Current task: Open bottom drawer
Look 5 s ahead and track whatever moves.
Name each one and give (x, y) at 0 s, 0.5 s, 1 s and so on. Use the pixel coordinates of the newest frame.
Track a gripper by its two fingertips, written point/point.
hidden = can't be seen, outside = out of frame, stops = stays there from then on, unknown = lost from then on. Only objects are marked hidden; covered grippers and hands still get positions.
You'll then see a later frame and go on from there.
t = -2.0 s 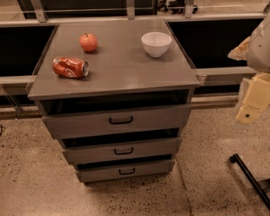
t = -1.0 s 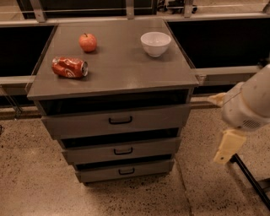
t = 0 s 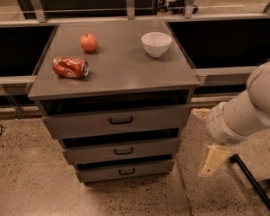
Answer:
robot gripper with yellow fingers: (192, 111)/(202, 175) (154, 123)/(168, 182) (145, 131)/(160, 185) (150, 135)/(163, 185) (161, 144)/(170, 189) (159, 146)/(168, 190) (157, 149)/(167, 189) (158, 156)/(168, 195) (157, 159)/(168, 196) (157, 159)/(169, 195) (160, 159)/(173, 192)

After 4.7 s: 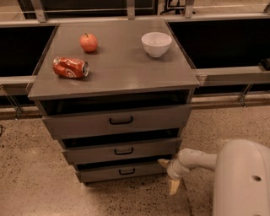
grey drawer with black handle: (125, 170) (125, 170) (125, 170) (125, 170) (125, 170) (125, 175) (126, 177) (126, 178) (126, 178) (126, 179) (126, 182)
robot gripper with yellow fingers: (158, 160)/(171, 194) (161, 159)/(174, 191) (162, 158)/(174, 189) (162, 158)/(172, 187) (160, 159)/(167, 183) (162, 168)/(166, 184) (162, 169)/(169, 191) (160, 168)/(170, 197) (157, 171)/(166, 199) (155, 175)/(163, 200) (156, 179)/(163, 203)

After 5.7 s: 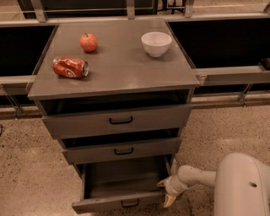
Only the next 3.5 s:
robot gripper with yellow fingers: (157, 185)/(165, 207) (156, 181)/(166, 210) (156, 176)/(168, 213) (155, 186)/(162, 211) (157, 196)/(161, 211) (160, 204)/(162, 212) (161, 205)/(163, 212) (163, 201)/(170, 214)

